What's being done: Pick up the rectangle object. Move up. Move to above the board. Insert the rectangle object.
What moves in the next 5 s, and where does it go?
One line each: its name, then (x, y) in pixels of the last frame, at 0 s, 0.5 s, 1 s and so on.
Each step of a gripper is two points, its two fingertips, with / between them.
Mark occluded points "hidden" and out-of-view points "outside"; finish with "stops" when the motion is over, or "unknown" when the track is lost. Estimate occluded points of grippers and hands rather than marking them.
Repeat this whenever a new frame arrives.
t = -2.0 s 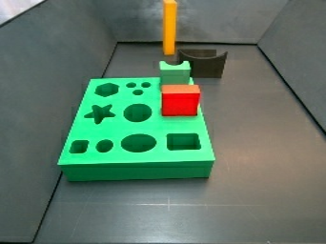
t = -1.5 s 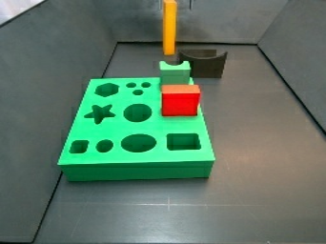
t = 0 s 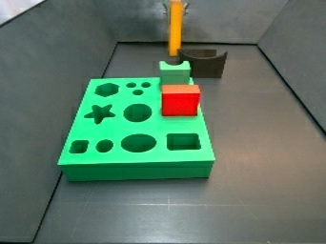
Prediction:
yellow rectangular block: (176, 27) (177, 13) (179, 4) hidden hidden hidden hidden hidden (164, 3) (161, 8) (164, 16)
gripper: (182, 23)/(170, 24) (184, 7)/(171, 8) outside outside outside outside outside outside outside outside outside

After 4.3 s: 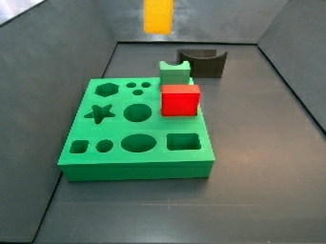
yellow rectangular block: (158, 4) (165, 13) (162, 21) (166, 30) (170, 38) (174, 46) (177, 55) (182, 68) (190, 83) (196, 96) (192, 100)
gripper: outside outside outside (187, 4)/outside (189, 20)/(167, 12) (186, 35)/(169, 25) (186, 53)/(176, 41) (188, 66)/(184, 53) (201, 86)/(197, 72) (197, 100)/(193, 85) (180, 105)/(178, 89)

